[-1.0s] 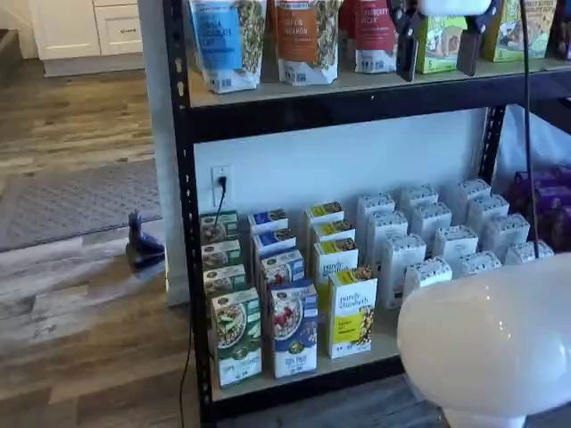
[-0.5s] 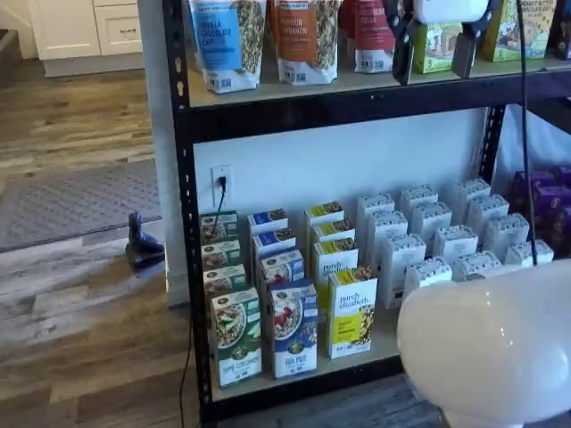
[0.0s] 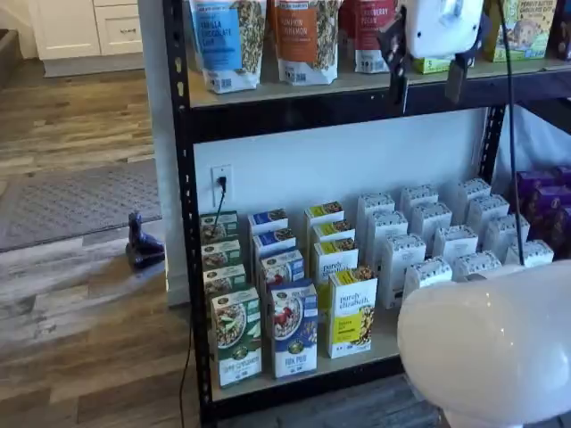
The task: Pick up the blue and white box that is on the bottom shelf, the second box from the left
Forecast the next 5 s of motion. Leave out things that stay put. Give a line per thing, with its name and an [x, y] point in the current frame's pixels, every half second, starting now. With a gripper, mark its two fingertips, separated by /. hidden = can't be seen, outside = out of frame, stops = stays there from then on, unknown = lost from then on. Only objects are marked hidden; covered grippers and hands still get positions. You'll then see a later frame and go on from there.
robot gripper: [398, 113]/[454, 103] [381, 151]/[434, 140] [360, 177]/[411, 169] [340, 205]/[388, 198] [328, 232]/[375, 225] [323, 259]/[368, 253] [319, 278]/[363, 271] [312, 287]/[354, 279] [306, 291]/[346, 282] [300, 297]/[339, 288] [295, 300]/[334, 292]

